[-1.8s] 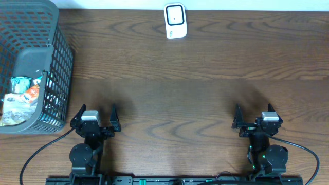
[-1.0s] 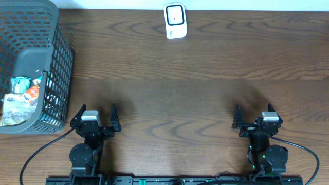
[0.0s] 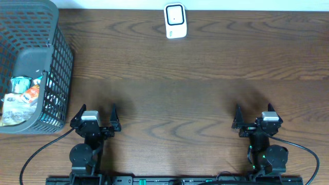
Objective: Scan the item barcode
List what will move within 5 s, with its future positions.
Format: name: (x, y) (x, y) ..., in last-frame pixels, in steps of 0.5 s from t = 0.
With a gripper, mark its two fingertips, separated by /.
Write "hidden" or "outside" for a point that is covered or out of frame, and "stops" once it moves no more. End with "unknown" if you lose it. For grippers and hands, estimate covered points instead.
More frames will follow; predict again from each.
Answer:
robot's left gripper: (86, 105)/(113, 105) (86, 105)/(113, 105) (87, 105)/(114, 105) (96, 98)/(123, 104) (89, 92)/(118, 100) (85, 83)/(120, 100) (85, 51)/(119, 60) (64, 2)/(103, 6) outside outside/(14, 39) (2, 90)/(25, 70)

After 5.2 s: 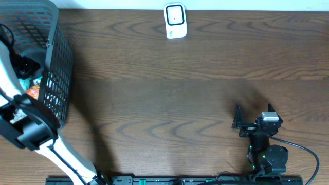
small orange and white packet: (31, 95) (31, 95) (32, 94) (29, 75) (9, 46) (48, 35) (91, 49) (132, 68) (166, 83) (169, 85) (172, 86)
robot's left gripper: (13, 96)/(33, 78) (19, 102)/(38, 84) (32, 100)/(35, 97) (27, 76)/(29, 74) outside (36, 27)/(38, 24) (118, 44)/(121, 43) (154, 65)/(157, 64) (166, 81)/(169, 81) (164, 81)/(186, 81) (117, 28)/(143, 21)

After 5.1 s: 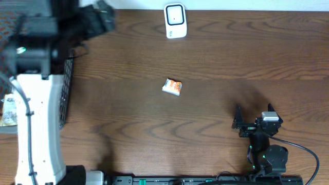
large white snack bag: (25, 110) (25, 110) (25, 110) (25, 110) (25, 110) (25, 110) (24, 105) (22, 87) (18, 51) (28, 28) (94, 30)
robot's left gripper: (87, 22)/(113, 12) outside/(19, 29) (6, 101)/(19, 76) (11, 121)/(19, 96) (19, 127)/(25, 104) (25, 122)/(33, 100) (31, 110)/(31, 109) (9, 93)/(9, 90) outside (16, 15)/(16, 13) (100, 23)/(102, 22)

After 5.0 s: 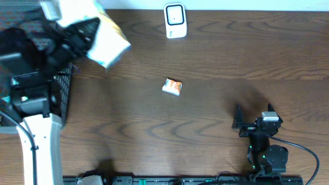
large white snack bag: (94, 30) (148, 49) (179, 67) (189, 85) stops
robot's left gripper: (100, 23)/(102, 22) (147, 47)/(149, 46) (178, 66)/(180, 66) (188, 77)/(200, 78) (183, 67)/(200, 69) (124, 28)/(144, 26) (44, 22)/(68, 10) outside/(15, 27) (9, 76)/(28, 57) (13, 91)/(37, 79) (12, 92)/(37, 84)

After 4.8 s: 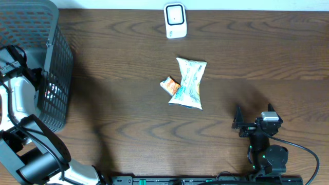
teal wrapped packet: hidden hidden hidden hidden (25, 89) (4, 54) (55, 28) (118, 35) (154, 62) (156, 71) (158, 79)
robot's left gripper: (13, 90)/(38, 81) (8, 98)/(33, 91) (12, 94)/(36, 91) (10, 94)/(27, 92) (18, 95)/(20, 95) (9, 61)/(11, 59) (37, 23)/(38, 22) (126, 39)/(127, 39) (158, 65)/(160, 65) (155, 74)/(157, 74) (157, 81)/(159, 81)

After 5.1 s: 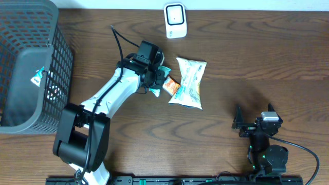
small orange and white packet: (171, 86) (173, 87) (187, 92) stops
large white snack bag: (189, 84) (190, 84) (203, 85) stops
teal wrapped packet: (159, 81) (165, 84) (184, 89) (168, 75) (167, 79) (172, 83) stops
robot's left gripper: (157, 82)/(159, 82) (164, 85)/(166, 86) (182, 90)/(183, 90) (162, 70)/(164, 70) (159, 77)/(173, 79) (152, 57)/(176, 61) (132, 45)/(159, 49) (38, 18)/(72, 11) outside/(7, 32) outside/(27, 52) (17, 72)/(42, 69)

